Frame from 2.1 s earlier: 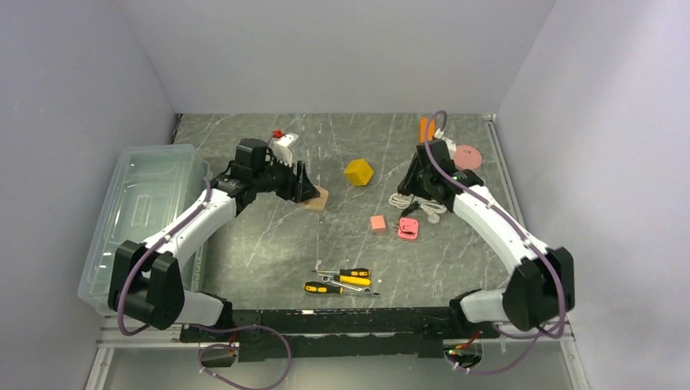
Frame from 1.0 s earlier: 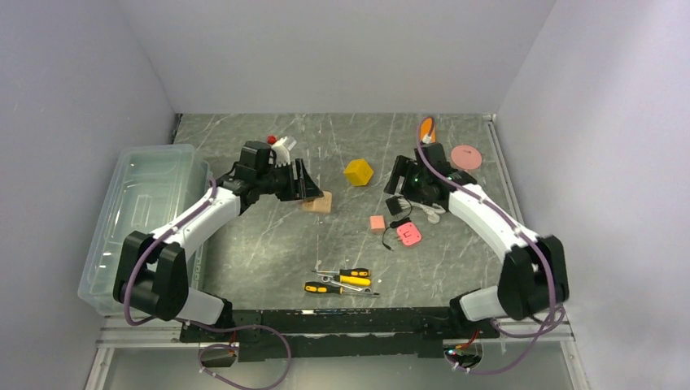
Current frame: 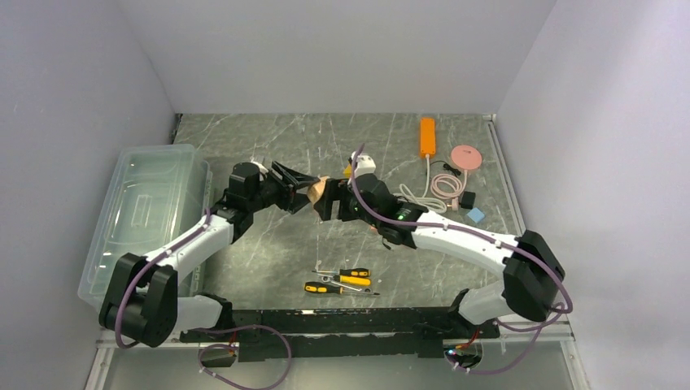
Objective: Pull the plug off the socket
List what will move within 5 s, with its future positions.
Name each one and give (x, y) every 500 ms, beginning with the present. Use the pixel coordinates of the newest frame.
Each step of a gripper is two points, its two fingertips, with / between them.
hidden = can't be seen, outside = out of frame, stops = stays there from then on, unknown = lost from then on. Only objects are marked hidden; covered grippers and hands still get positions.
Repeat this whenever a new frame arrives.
tan cube socket: (319, 192) (318, 193) (337, 199) (348, 216) (346, 223) (341, 221) (339, 220) (339, 220) (341, 213) (335, 197) (326, 199)
small brownish-pink plug: hidden hidden (358, 220) (358, 234) (354, 237) (351, 234) (351, 234) hidden hidden hidden hidden
robot's left gripper: (314, 195)/(318, 180) (314, 198)/(317, 182) (298, 211)/(313, 191) (283, 205)/(305, 193) (281, 215)/(303, 204) (286, 215)/(307, 205) (308, 227)/(329, 218) (306, 218)/(328, 208) (298, 200)/(317, 193) (314, 197)/(324, 193) (316, 198)/(324, 193)
robot's right gripper: (316, 204)/(342, 202) (315, 200)/(334, 197) (341, 201)/(361, 197) (345, 231)/(364, 226) (334, 228)/(359, 221) (337, 221)/(364, 215) (342, 233)/(368, 225) (342, 239)/(360, 232) (345, 232)/(357, 227) (338, 214)/(350, 207) (331, 218)/(344, 210)

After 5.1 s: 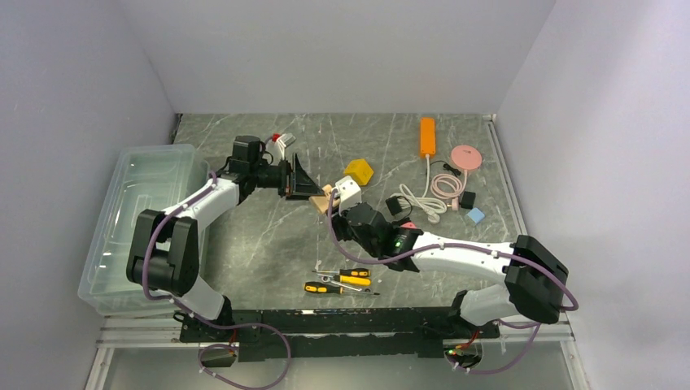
robot's left gripper: (316, 198)/(324, 193) (322, 206)/(328, 201) (325, 204)/(329, 200) (325, 204)/(329, 200) (325, 204)/(329, 200) (325, 206)/(329, 202) (324, 205)/(329, 201) (323, 208)/(328, 203) stops

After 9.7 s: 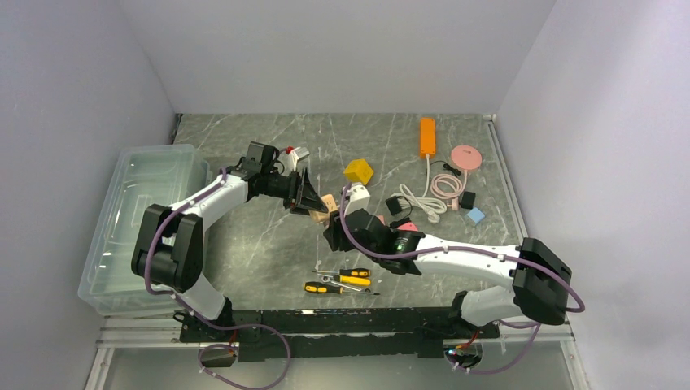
tan cube socket: (323, 209) (325, 208) (324, 206) (320, 201) (315, 195) (317, 194) (339, 199) (345, 206) (339, 205) (333, 204) (330, 204)
small brownish-pink plug: (329, 223) (331, 223) (329, 221) (341, 215) (357, 208) hidden hidden hidden hidden hidden (390, 233)
robot's left gripper: (320, 214)/(327, 210) (320, 213)/(326, 209) (320, 211)/(326, 207) (317, 206)/(323, 203) (311, 201)/(319, 199) (310, 198)/(320, 198) (340, 201)/(351, 201) (341, 212)/(353, 212) (331, 207)/(352, 209) (296, 169)/(320, 170) (228, 145)/(263, 145)
robot's right gripper: (326, 232)/(339, 228) (329, 232)/(341, 225) (326, 230)/(339, 227) (327, 234)/(340, 228) (333, 228)/(345, 223) (382, 212)/(396, 214) (387, 225)/(400, 227) (386, 223)/(406, 227) (388, 215)/(416, 220) (406, 189)/(435, 194) (427, 165)/(461, 169)

